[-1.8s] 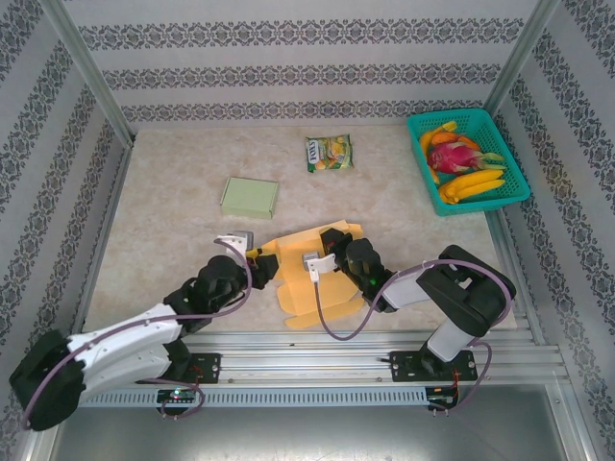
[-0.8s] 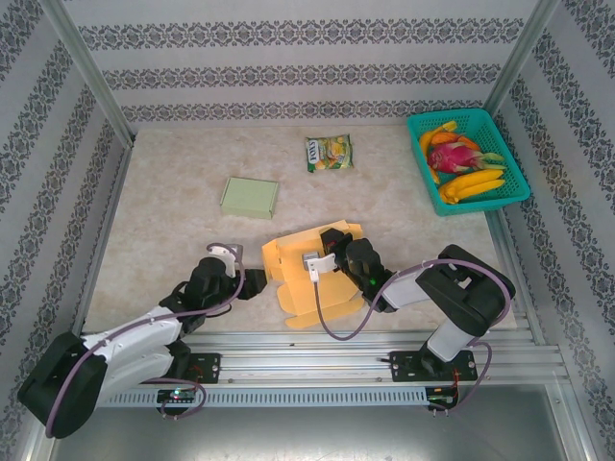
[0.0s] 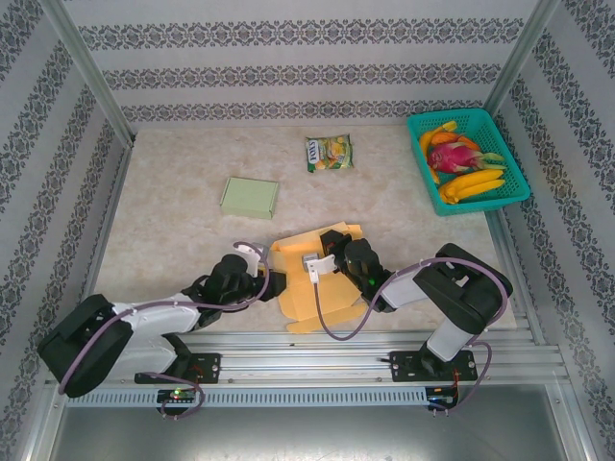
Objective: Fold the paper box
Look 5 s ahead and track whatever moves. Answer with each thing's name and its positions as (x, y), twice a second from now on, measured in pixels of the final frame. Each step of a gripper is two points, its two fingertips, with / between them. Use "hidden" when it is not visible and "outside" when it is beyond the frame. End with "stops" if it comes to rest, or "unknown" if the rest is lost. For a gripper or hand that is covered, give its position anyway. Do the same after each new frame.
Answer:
orange paper box: (320, 276) (322, 279) (321, 280) (320, 282) (321, 280) (321, 280) (320, 279) (319, 274) (315, 269) stops
robot's left gripper: (273, 272)/(287, 276) (280, 271)/(292, 275) (271, 268)/(284, 273) (269, 268)/(282, 273) (277, 270)/(290, 276) (280, 268)/(290, 274) (278, 262)/(290, 268) (277, 251)/(284, 254) (268, 244)/(276, 244) (265, 248)/(277, 247) (254, 250)/(273, 253)

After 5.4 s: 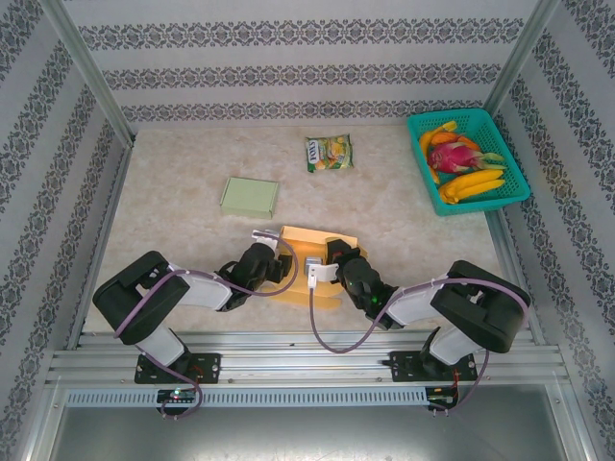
orange paper box: (311, 268) (312, 268) (310, 267) (306, 264) (302, 262) (300, 262) (298, 263) (296, 263) (298, 263) (311, 264) (314, 267)
robot's left gripper: (268, 250)/(286, 255) (272, 246)/(291, 253) (274, 238)/(291, 243) (269, 235)/(281, 236) (265, 237)/(274, 236) (265, 239)/(269, 239) (257, 241)/(272, 240) (254, 237)/(272, 239) (256, 234)/(275, 238) (258, 227)/(279, 232) (265, 236)/(285, 243)

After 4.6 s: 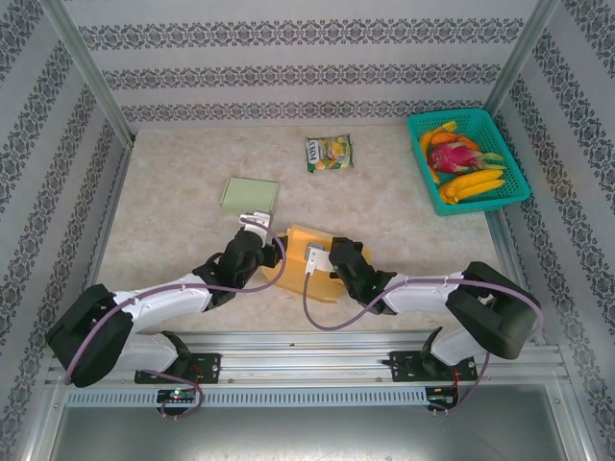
orange paper box: (314, 264) (314, 268) (314, 269) (314, 269) (312, 267) (304, 264) (296, 262) (296, 262) (297, 263) stops
robot's left gripper: (260, 229)/(281, 234) (267, 237)/(287, 245) (275, 237)/(293, 243) (285, 235)/(289, 236) (284, 232)/(286, 232) (264, 234)/(266, 234) (260, 241)/(262, 240) (259, 242)/(261, 242) (260, 244)/(262, 244) stops
robot's right gripper: (336, 240)/(336, 240) (336, 238)/(336, 238) (335, 240)/(335, 240) (335, 241)/(335, 241) (332, 240)/(333, 238) (348, 232)/(360, 223) (321, 228)/(338, 222) (321, 226)/(336, 225) (321, 225)/(333, 226) (328, 225)/(338, 227) (327, 228)/(336, 229)

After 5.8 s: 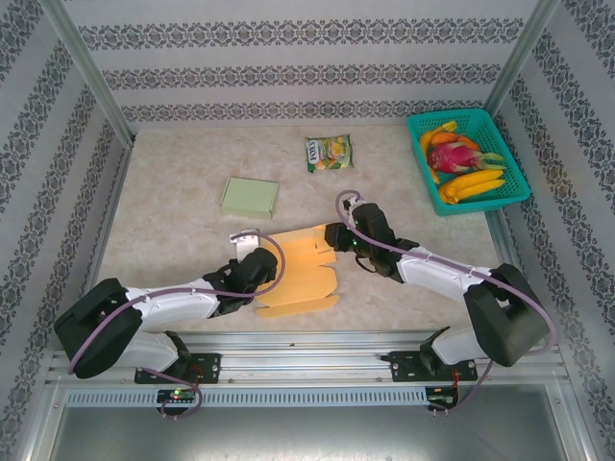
robot's right gripper: (328, 230)/(334, 230) (308, 235)/(315, 234) (302, 232)/(309, 231) (327, 243)/(340, 242) (325, 244)/(334, 244) (313, 246)/(320, 246) (299, 254)/(308, 254) (309, 248)/(320, 246) (357, 235)/(372, 234) (352, 240)/(366, 235) (324, 259)/(336, 250)

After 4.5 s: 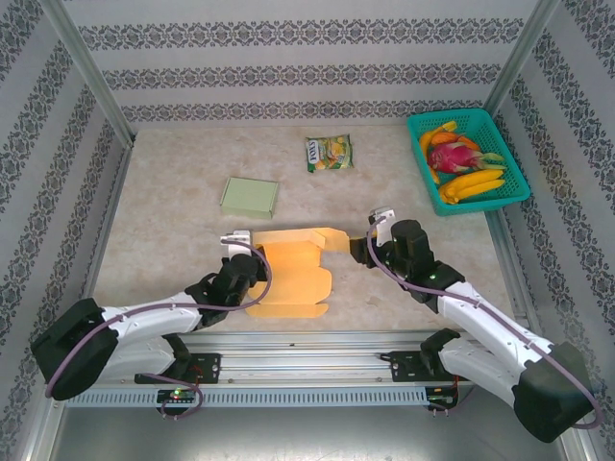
orange paper box: (289, 270) (286, 271) (287, 274) (292, 270) (296, 263) (299, 256) (301, 256) (302, 256) (303, 255) (302, 255) (307, 252)
robot's left gripper: (257, 246)/(259, 246) (254, 244)/(256, 244) (260, 248)/(261, 248) (262, 247)/(264, 247) (260, 248)/(262, 248) (260, 245)/(262, 244) (260, 248)/(262, 248) (262, 248)/(264, 247) (262, 247)/(264, 247) (263, 248)/(265, 248) (269, 246)/(271, 246)
robot's right gripper: (352, 240)/(367, 235) (325, 259)/(336, 250) (314, 263)/(326, 252) (314, 252)/(322, 245) (315, 239)/(320, 236) (319, 226)/(325, 224) (310, 228)/(320, 224) (310, 224)/(321, 219) (308, 222)/(323, 215) (308, 222)/(323, 214) (318, 217)/(326, 213)

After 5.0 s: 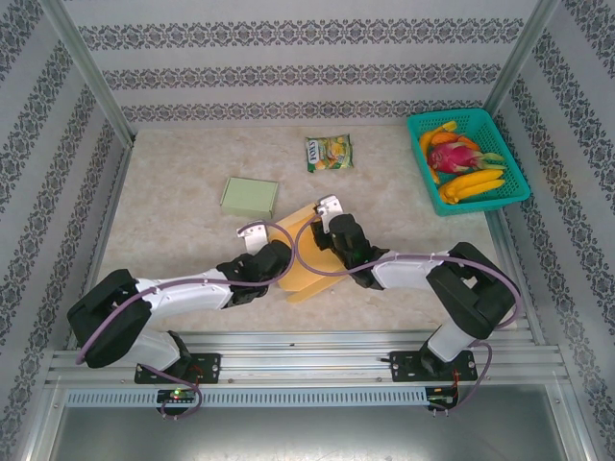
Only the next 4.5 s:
robot's right gripper: (318, 216)/(326, 213) (318, 223)/(332, 216) (314, 224)/(326, 217) (326, 217)/(335, 213) (320, 235)/(336, 227) (327, 236)/(333, 234) (334, 229)/(338, 228) (323, 232)/(337, 226) (321, 223)/(327, 221) (329, 226)/(347, 219)

